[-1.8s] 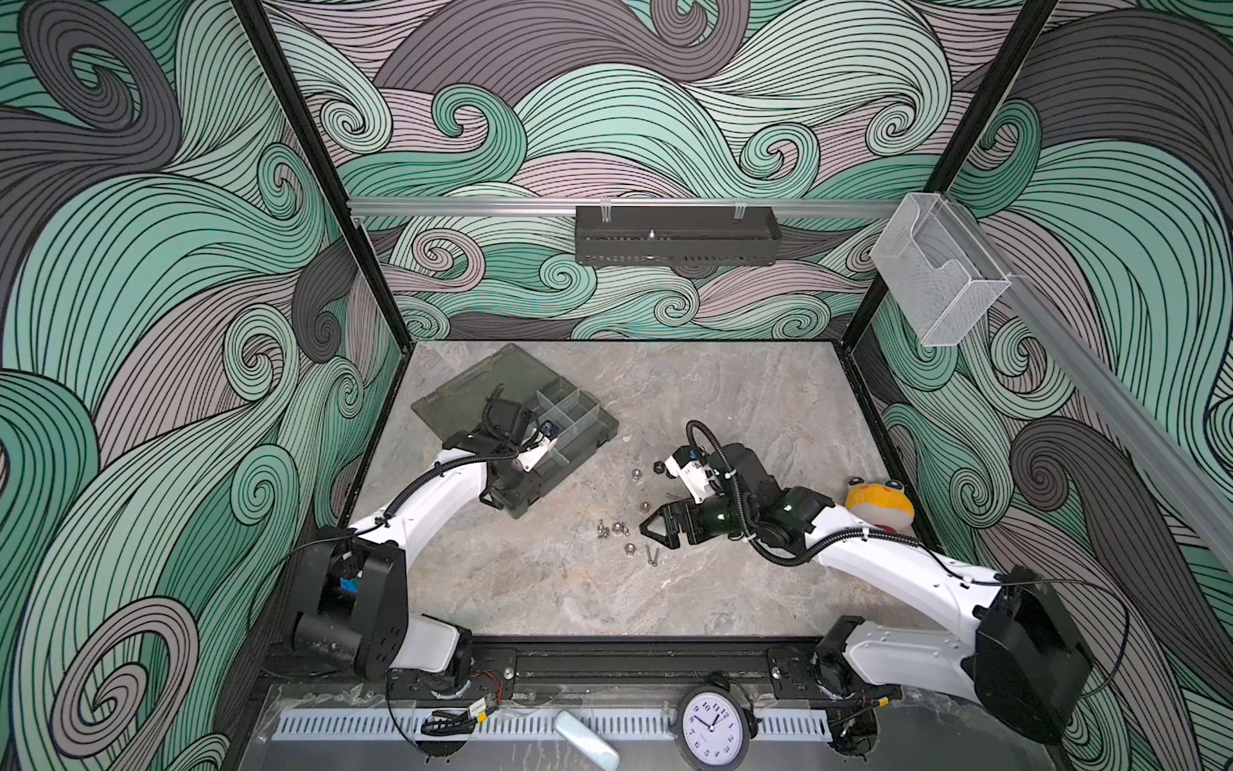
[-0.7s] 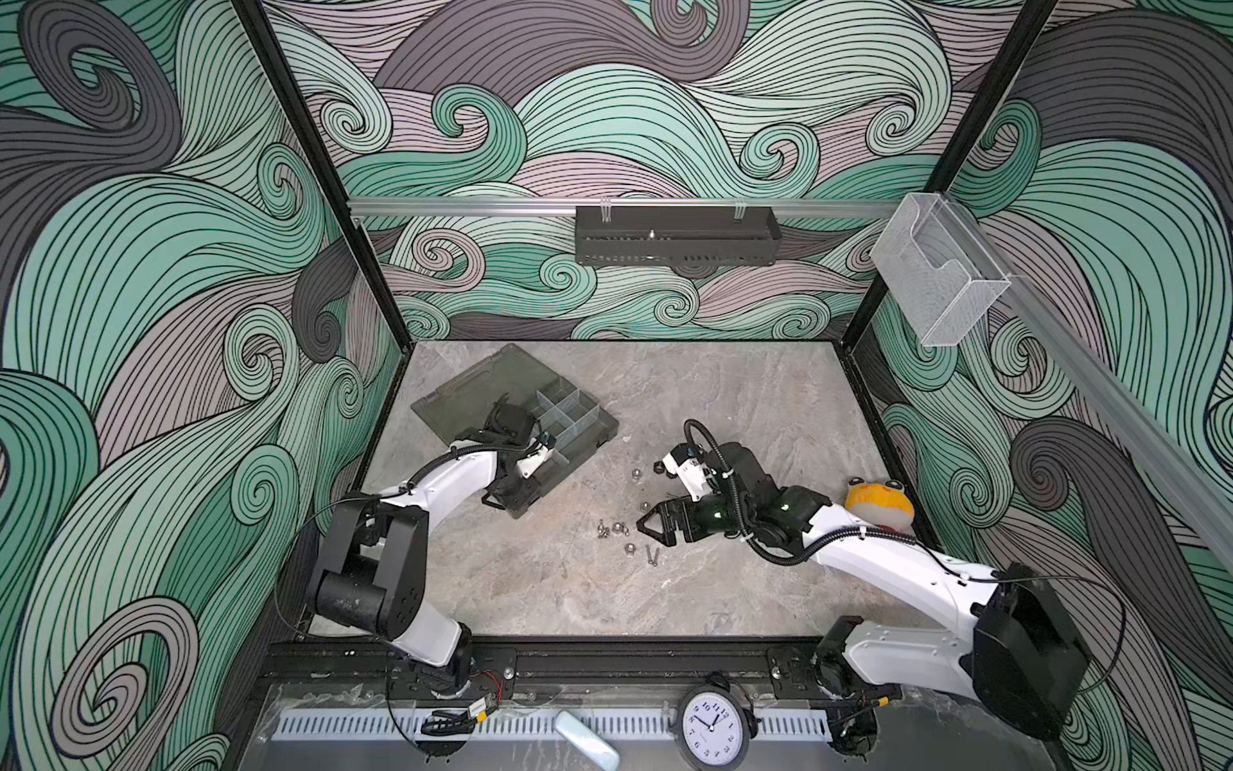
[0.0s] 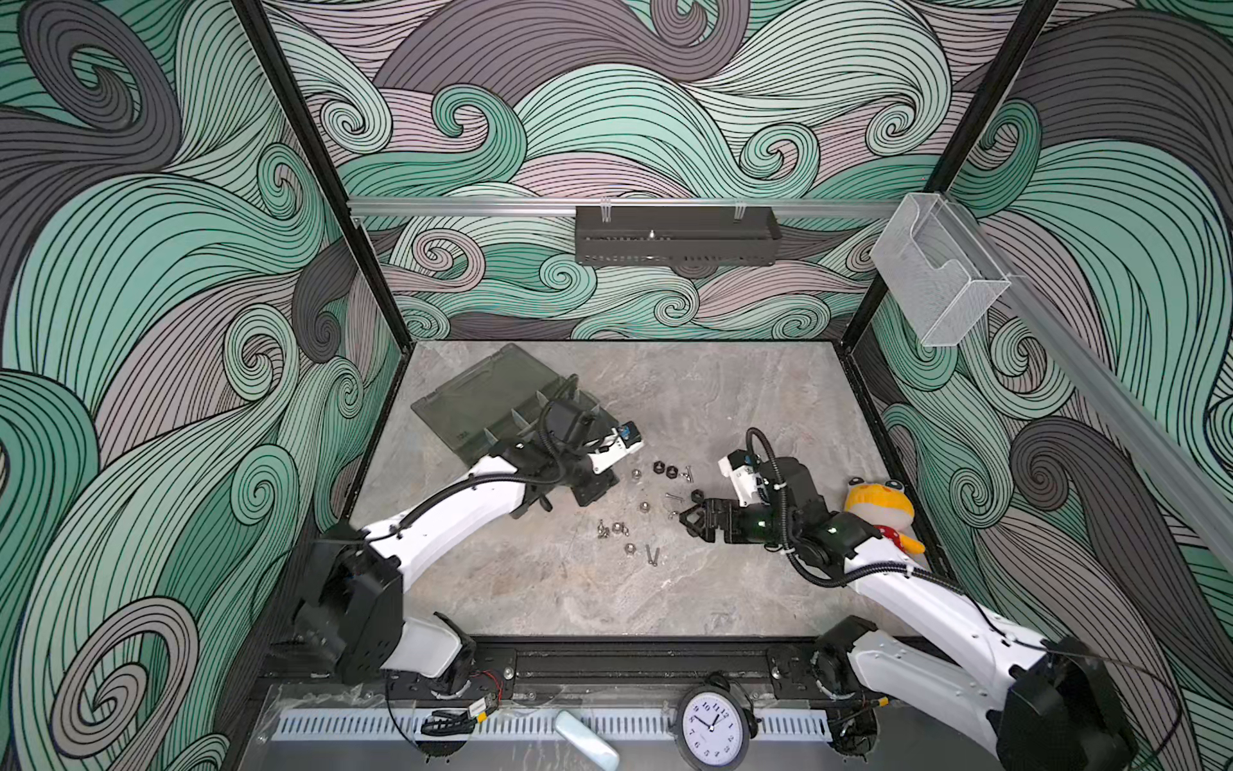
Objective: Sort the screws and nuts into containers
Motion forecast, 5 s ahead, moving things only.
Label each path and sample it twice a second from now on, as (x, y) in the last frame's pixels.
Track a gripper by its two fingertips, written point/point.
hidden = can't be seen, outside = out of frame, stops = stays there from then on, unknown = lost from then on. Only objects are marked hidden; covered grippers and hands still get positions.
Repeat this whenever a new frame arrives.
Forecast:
black bolt: hidden hidden hidden hidden hidden (701, 528) (694, 524) (639, 481) (548, 465) (537, 466) (537, 474)
robot's left gripper: (607, 468)/(614, 481) (693, 499)/(698, 514) (686, 524)/(696, 538) (689, 521)/(702, 536) (690, 522)/(703, 536) (688, 525)/(700, 539) (690, 527)/(697, 535) (638, 460)/(646, 467) (549, 457)/(557, 463) (539, 465)/(547, 470) (538, 466)/(548, 473)
robot's right gripper: (680, 518)/(713, 520) (712, 542)/(745, 552) (719, 562)/(750, 573) (718, 566)/(749, 577) (717, 561)/(749, 572) (718, 560)/(749, 569) (718, 560)/(749, 569) (709, 544)/(741, 552) (657, 519)/(689, 516) stops

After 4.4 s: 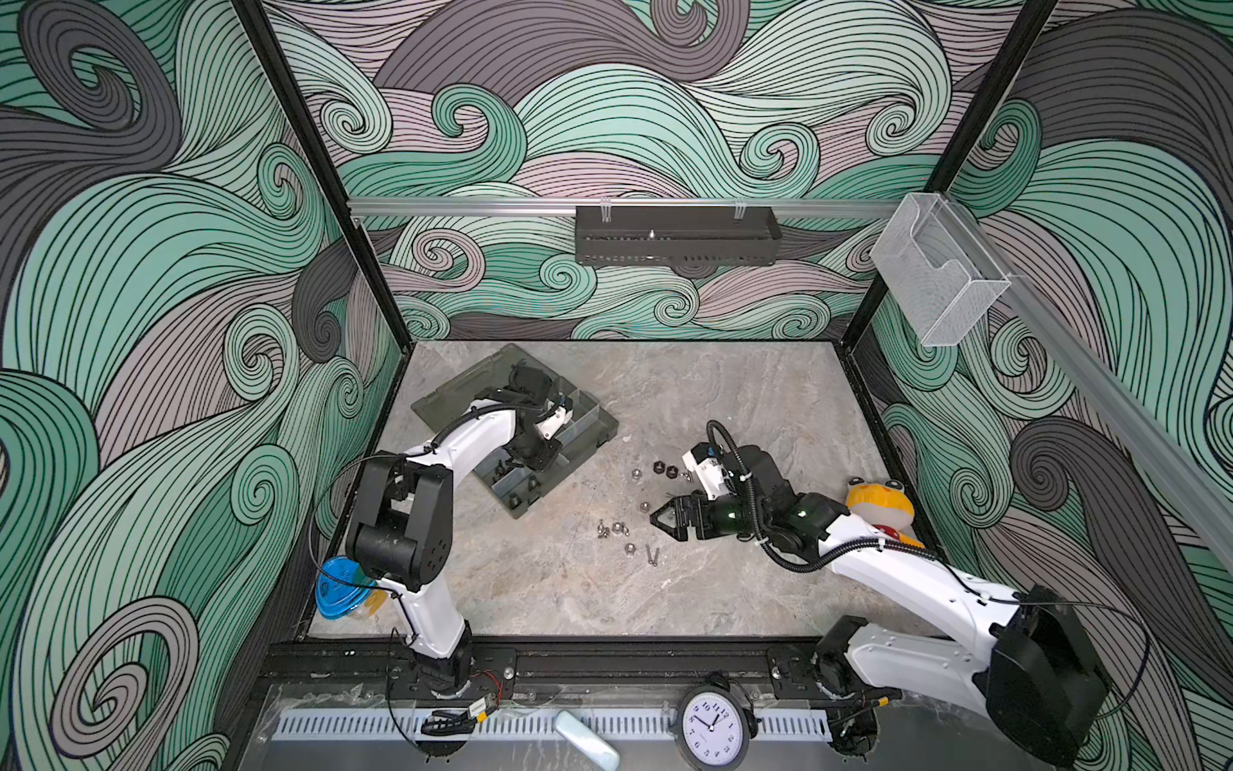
robot's left gripper: (540, 460)/(548, 465) (538, 466)/(547, 472) (556, 455)/(567, 465) (639, 452)/(646, 466) (651, 464)/(657, 478) (655, 462)/(661, 476) (661, 460)/(665, 470) (658, 458)/(663, 470) (653, 461)/(656, 469) (601, 426)/(606, 434) (530, 433)/(537, 439)
robot's right gripper: (651, 519)/(685, 515) (652, 518)/(687, 514) (658, 517)/(693, 513) (688, 511)/(721, 514) (693, 521)/(727, 527) (688, 518)/(722, 523) (690, 515)/(723, 519) (691, 513)/(724, 516) (692, 513)/(724, 517) (669, 519)/(702, 517) (647, 522)/(680, 513)

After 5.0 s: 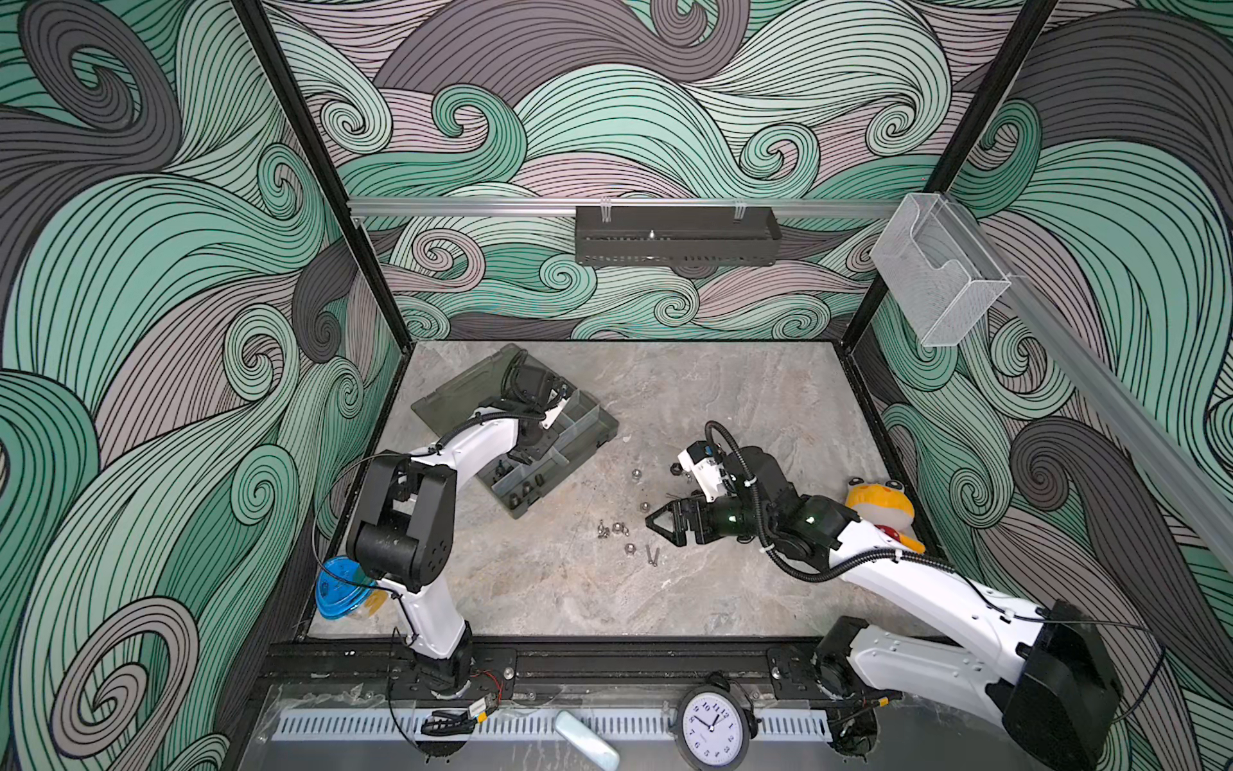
robot's left gripper: (530, 433)/(537, 439) (523, 443)/(531, 449) (524, 438)/(535, 447) (636, 446)/(643, 460) (675, 465)/(679, 479) (670, 469)/(674, 483) (678, 461)/(683, 476) (677, 466)/(679, 475) (651, 466)/(654, 475) (546, 431)/(553, 438) (520, 444)/(528, 450)
robot's right gripper: (647, 522)/(680, 513) (651, 521)/(685, 513) (652, 523)/(686, 514) (688, 510)/(723, 512) (704, 520)/(740, 526) (705, 521)/(739, 527) (707, 520)/(740, 527) (707, 520)/(740, 527) (703, 516)/(735, 524) (673, 520)/(704, 521) (673, 517)/(704, 518)

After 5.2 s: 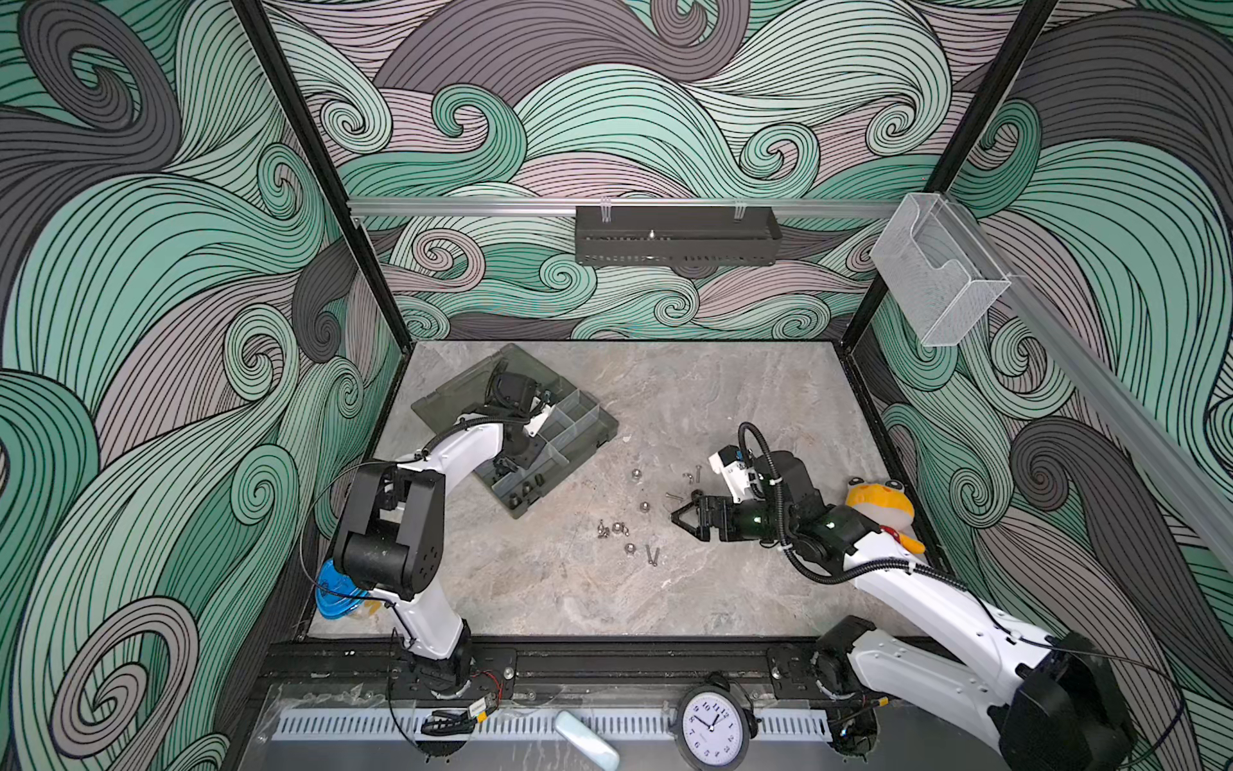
robot's left gripper: (518, 445)/(526, 451) (517, 444)/(529, 452) (579, 439)/(589, 450) (694, 463)/(703, 476) (693, 482)/(707, 490) (688, 486)/(705, 492) (690, 493)/(707, 498) (688, 495)/(705, 501) (667, 495)/(676, 498) (561, 430)/(570, 430) (518, 446)/(529, 446)
robot's right gripper: (673, 518)/(705, 518) (674, 517)/(706, 518) (677, 515)/(709, 517) (712, 531)/(745, 543) (714, 538)/(747, 550) (715, 541)/(747, 552) (714, 541)/(746, 553) (712, 542)/(745, 553) (710, 535)/(743, 545) (696, 518)/(728, 526) (680, 517)/(712, 519)

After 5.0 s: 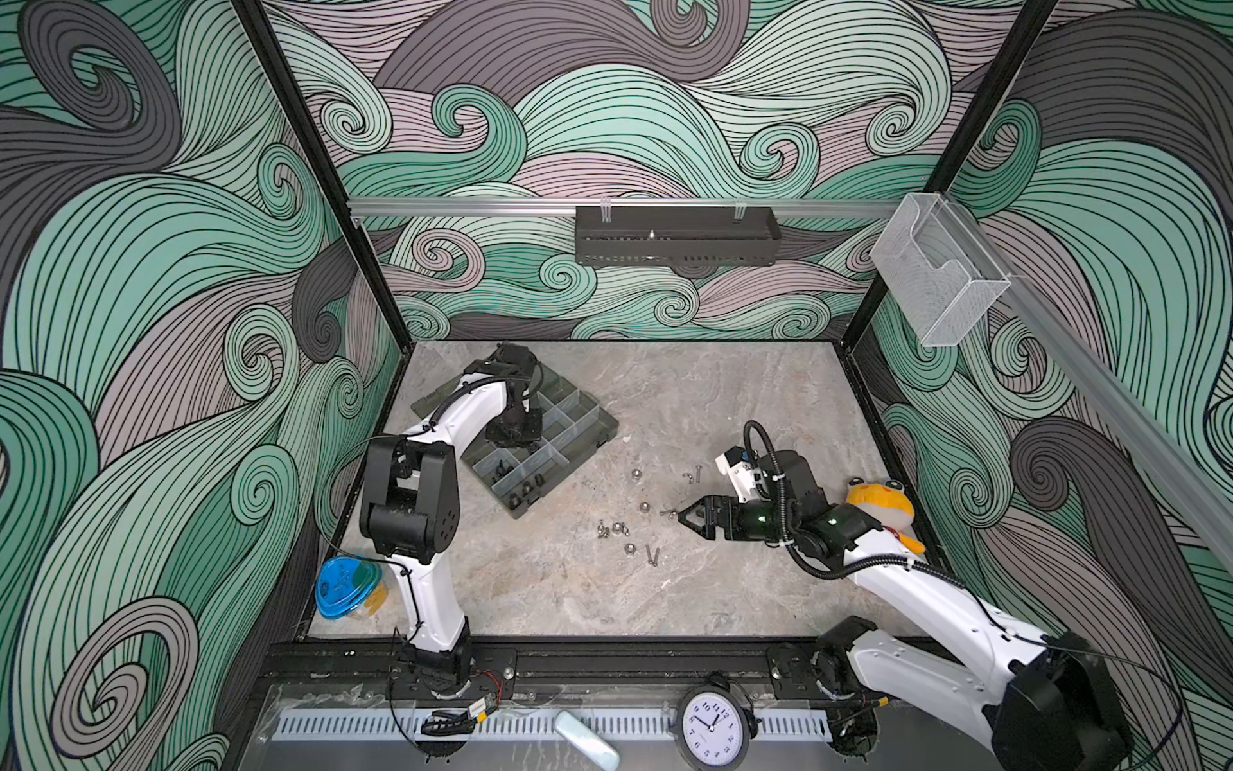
robot's left gripper: (518, 446)/(529, 446) (518, 448)/(532, 448) (641, 469)/(652, 482) (696, 491)/(693, 510) (705, 497)/(701, 516) (708, 495)/(704, 513) (706, 504)/(702, 520) (696, 503)/(695, 512) (598, 412)/(603, 419) (517, 444)/(525, 448) (514, 447)/(527, 453)
robot's right gripper: (680, 517)/(712, 519) (684, 516)/(718, 519) (702, 529)/(735, 539) (716, 549)/(746, 562) (717, 554)/(748, 567) (716, 555)/(748, 568) (716, 554)/(747, 566) (715, 552)/(747, 564) (695, 528)/(727, 534) (668, 519)/(699, 519) (671, 521)/(703, 523)

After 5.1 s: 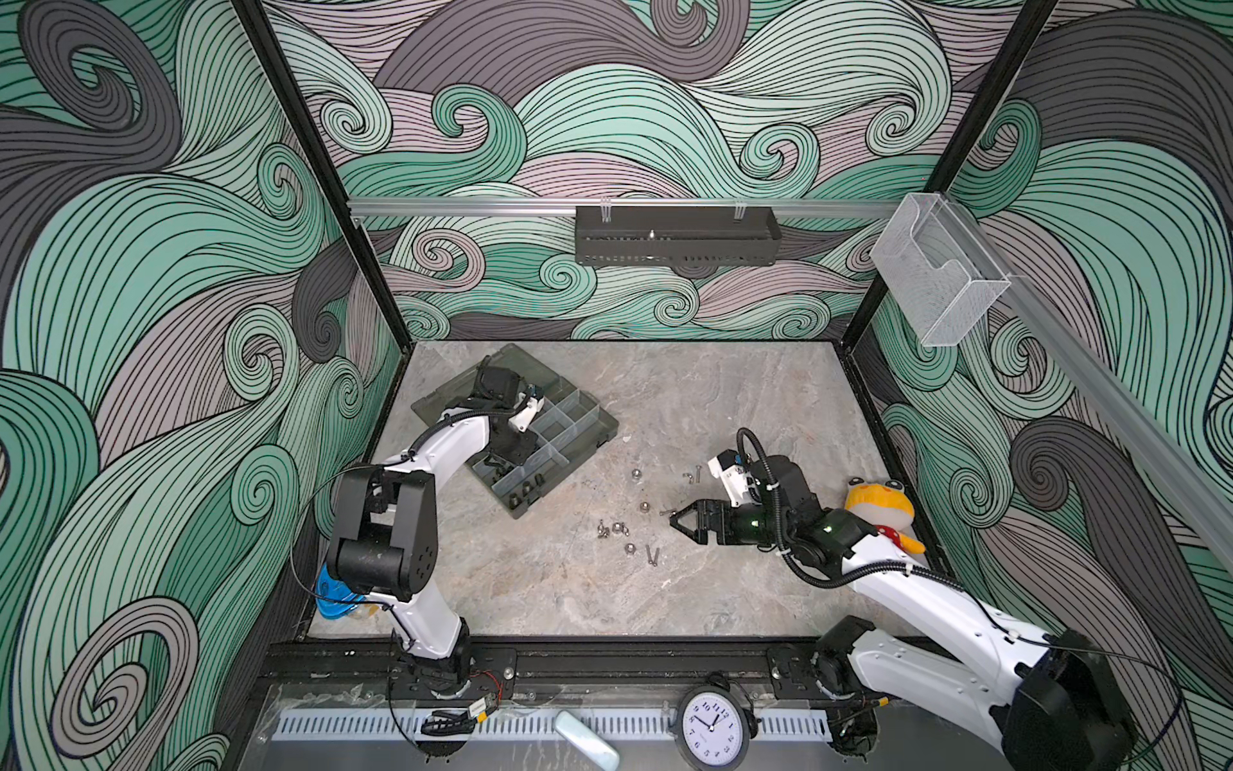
robot's left gripper: (515, 446)/(528, 453) (583, 456)/(592, 466) (627, 489)/(634, 503) (638, 502)/(643, 518) (640, 500)/(645, 516) (641, 501)/(644, 511) (596, 441)/(601, 447) (547, 421)/(555, 426) (549, 424)/(561, 431) (615, 444)/(624, 454) (628, 471)/(637, 483)

